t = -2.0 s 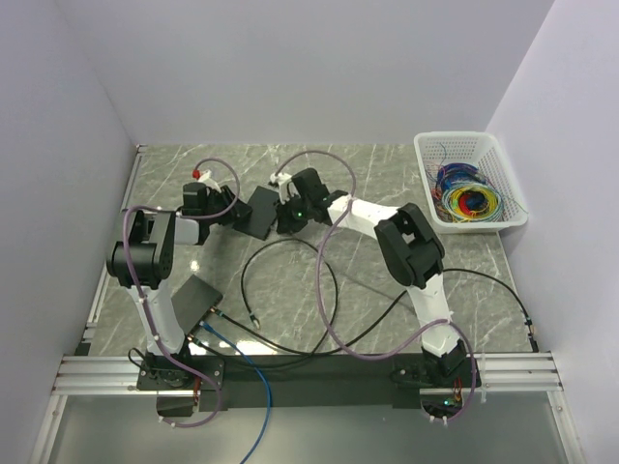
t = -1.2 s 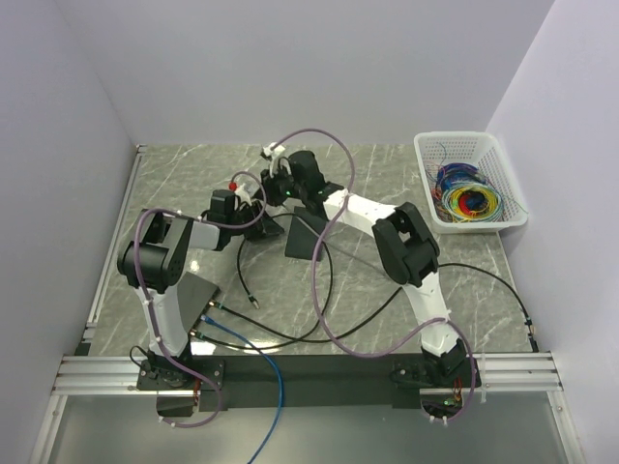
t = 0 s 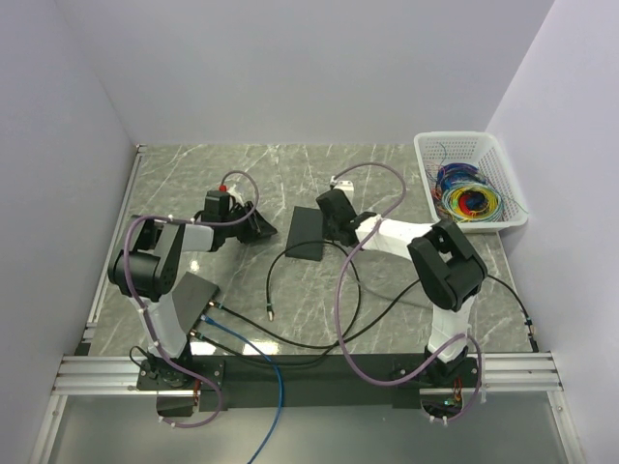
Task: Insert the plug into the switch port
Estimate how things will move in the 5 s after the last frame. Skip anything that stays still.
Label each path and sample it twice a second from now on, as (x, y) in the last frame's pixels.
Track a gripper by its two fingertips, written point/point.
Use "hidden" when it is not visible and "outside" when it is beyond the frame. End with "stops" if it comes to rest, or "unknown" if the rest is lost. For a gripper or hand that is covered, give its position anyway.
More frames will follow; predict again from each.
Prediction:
small black network switch: (307, 233) (269, 226) (256, 223) stops
gray cable with plug: (379, 292) (353, 291) (346, 292) stops
looped black cable: (302, 308) (288, 314) stops
robot's left gripper: (270, 234)/(275, 230) (254, 221)/(260, 217) (248, 210)/(254, 206) (251, 212)/(257, 208) (253, 212)/(259, 208) stops
robot's right gripper: (329, 231)/(331, 231) (284, 243)/(285, 243) (269, 252)/(270, 251) (282, 247)/(283, 247) (279, 248)/(281, 247) (277, 247)/(278, 246) (273, 249)/(275, 249) (276, 248)/(277, 247) stops

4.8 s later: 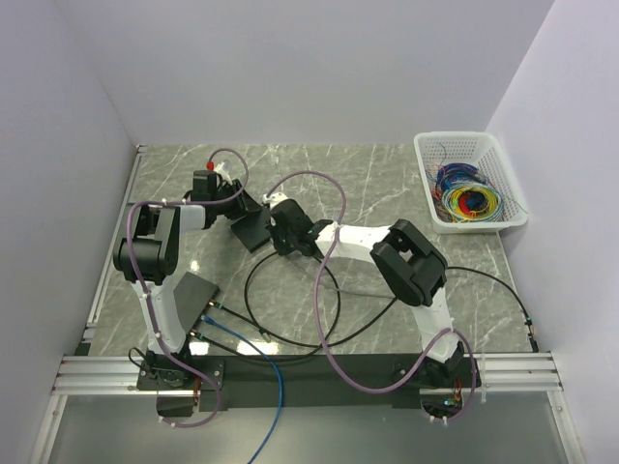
small black network switch: (258, 225) (257, 224) (257, 222) (259, 221) (262, 221) (263, 220) (274, 208) (283, 198) (287, 194) stops
gray cable with plug: (344, 291) (344, 289) (344, 288) (345, 283) (347, 279) (347, 279) (349, 277) stops
looped black cable: (283, 313) (283, 312) (283, 310) (283, 310) (284, 310) (284, 310) (284, 306) (283, 301) stops
robot's left gripper: (256, 210)/(261, 208) (256, 210)/(261, 208) (257, 210)/(262, 208) (251, 209)/(259, 206) (223, 210)/(234, 202) (239, 244)/(254, 235) (249, 237)/(262, 227) (258, 208)/(271, 198) (193, 240)/(208, 221) (147, 236)/(158, 210) (136, 252)/(148, 228)
robot's right gripper: (277, 245)/(279, 244) (277, 243)/(278, 242) (277, 240)/(278, 240) (280, 235)/(282, 234) (269, 203)/(282, 196) (285, 184)/(302, 181) (284, 196)/(302, 194) (297, 192)/(315, 191) (226, 221)/(236, 217) (176, 332)/(177, 331) (173, 340)/(173, 340)

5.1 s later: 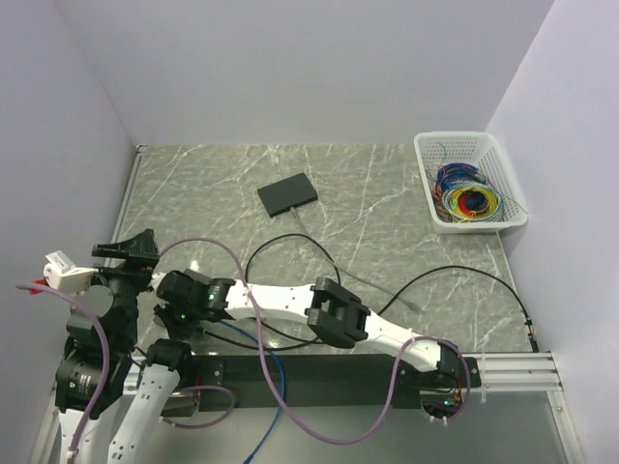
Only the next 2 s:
dark gray network switch: (185, 304) (224, 251) (242, 228) stops
looped black cable: (282, 300) (299, 278) (306, 271) stops
long black cable: (388, 304) (398, 292) stops
blue ethernet cable: (281, 377) (284, 340) (287, 323) stops
robot's left gripper: (136, 252)/(148, 228) (144, 241)/(158, 216) (154, 227)/(172, 202) (164, 231)/(188, 210) (173, 226)/(198, 208)
robot's right gripper: (174, 337)/(174, 337) (202, 272)/(203, 272) (193, 261)/(206, 246) (273, 228)/(295, 213) (327, 268)/(357, 255)

